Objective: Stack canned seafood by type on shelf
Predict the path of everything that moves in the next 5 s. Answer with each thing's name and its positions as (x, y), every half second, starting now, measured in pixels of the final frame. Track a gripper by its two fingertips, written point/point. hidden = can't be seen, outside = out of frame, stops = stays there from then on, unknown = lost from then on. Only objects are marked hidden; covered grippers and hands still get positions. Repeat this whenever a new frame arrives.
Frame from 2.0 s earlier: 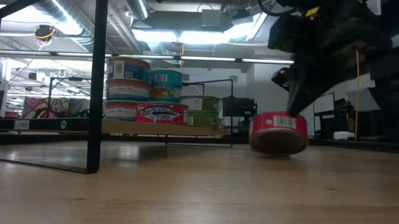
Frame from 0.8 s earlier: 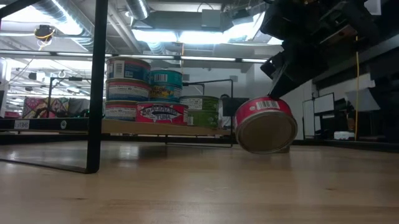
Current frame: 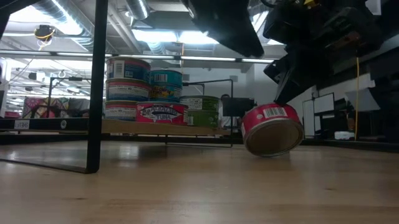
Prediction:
red tuna can: (272, 130) (272, 130) (272, 130) (274, 129) (275, 129) (279, 128) (277, 93) (233, 56) (190, 55) (173, 66) (170, 71)
robot's left gripper: (251, 54)/(261, 55) (261, 78)/(272, 84) (264, 98)/(276, 108) (261, 124)/(270, 141) (264, 121)/(273, 135) (266, 122)/(271, 130) (269, 92)/(271, 101) (227, 43)/(226, 50) (176, 48)/(173, 54) (165, 61)/(159, 67) (163, 61)/(158, 68)
robot's right gripper: (278, 95)/(278, 95) (278, 95)/(278, 95) (278, 95)/(278, 95) (278, 95)/(278, 95) (277, 95)/(277, 95) (274, 95)/(269, 96) (282, 64)/(272, 69) (280, 42)/(271, 45) (295, 37)/(286, 41) stops

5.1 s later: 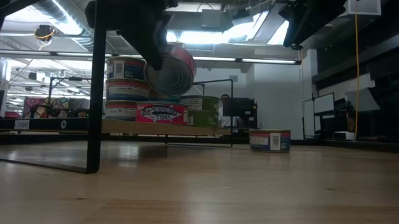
red tuna can: (170, 71) (171, 73) (171, 78) (168, 83) (168, 85) (169, 85) (168, 87) (164, 93) stops
robot's left gripper: (164, 62)/(158, 69) (164, 65)/(160, 71) (164, 69)/(160, 76) (162, 75)/(157, 82) (162, 78)/(155, 86) (162, 79)/(156, 86) (160, 81)/(152, 89) (154, 85)/(139, 95) (150, 76)/(134, 84) (157, 35)/(142, 36) outside
robot's right gripper: (295, 36)/(286, 40) (302, 39)/(292, 43) (303, 39)/(292, 43) (303, 39)/(292, 43) (302, 39)/(292, 43) (303, 39)/(292, 43) (303, 39)/(292, 43) (303, 39)/(292, 43) (305, 41)/(295, 45) (314, 38)/(301, 43) (317, 39)/(304, 46)

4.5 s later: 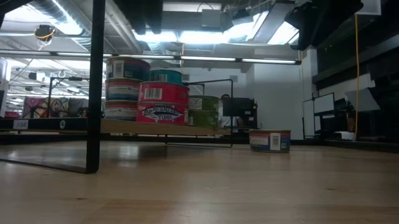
robot's left gripper: (157, 35)/(142, 36) outside (148, 24)/(144, 16) (158, 22)/(155, 12) (159, 21)/(157, 10) stops
robot's right gripper: (314, 38)/(301, 43) (317, 39)/(304, 46) outside/(382, 44) outside outside outside outside outside outside outside outside

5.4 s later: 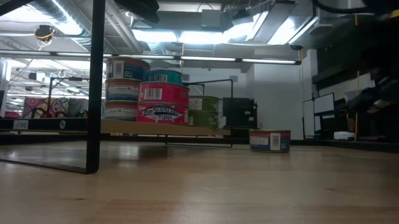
red tuna can: hidden (324, 153) (311, 151) (303, 150) (302, 149) (297, 146) (295, 144) (298, 139) (302, 138) (310, 149) (314, 156)
robot's left gripper: (159, 21)/(158, 10) (172, 6)/outside (207, 12)/outside (253, 37)/(265, 32) (255, 42)/(268, 38) (255, 55)/(271, 42) (258, 61)/(275, 40) (258, 61)/(275, 40) (252, 70)/(268, 51) stops
robot's right gripper: outside (331, 134)/(331, 134) (289, 130)/(289, 130) (290, 129)/(290, 129) (287, 127)/(287, 127) (282, 120)/(282, 120) (279, 114)/(279, 114) (279, 100)/(279, 100) (286, 90)/(286, 90) (300, 83)/(300, 83) (317, 69)/(301, 86)

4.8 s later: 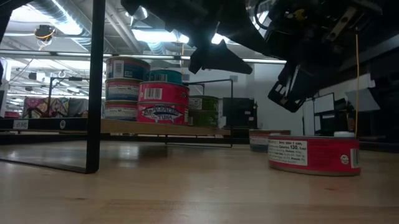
red tuna can: (314, 156) (314, 156) (314, 156) (314, 156) (300, 154) (295, 151) (297, 147) (291, 142) (273, 137) (260, 134) (251, 126)
robot's left gripper: (252, 70)/(268, 51) (252, 70)/(268, 51) (252, 70)/(268, 52) (252, 70)/(268, 52) (250, 73)/(265, 55) (250, 72)/(265, 55) (251, 71)/(265, 56) (256, 60)/(266, 47) (262, 45)/(263, 38) (261, 70)/(260, 74) (252, 79)/(249, 90)
robot's right gripper: (296, 85)/(292, 90) outside/(343, 80) (395, 120)/(335, 111) (384, 125)/(344, 116) (368, 149)/(332, 136) (336, 140)/(332, 139) (338, 137)/(337, 137) (324, 115)/(324, 115) (289, 112)/(289, 112) (269, 107)/(269, 107) (258, 94)/(258, 94)

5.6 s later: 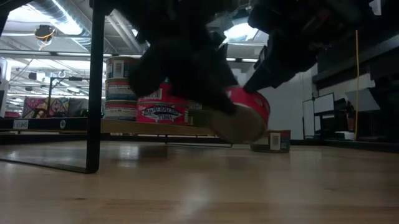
red tuna can: (240, 115) (242, 105) (245, 94) (233, 70) (207, 45) (168, 55) (162, 65) (164, 68) stops
robot's left gripper: (242, 96)/(235, 111) (241, 100)/(236, 116) (243, 97)/(240, 106) (253, 55)/(251, 64) (211, 31)/(207, 38) (173, 48)/(168, 55) (164, 63)/(156, 73) (165, 64)/(154, 77) (164, 62)/(152, 76) (163, 61)/(150, 74) (163, 65)/(148, 78)
robot's right gripper: (246, 81)/(246, 81) (244, 75)/(244, 75) (247, 69)/(243, 76) (262, 3)/(255, 13) outside/(266, 6) (276, 4)/(270, 13) stops

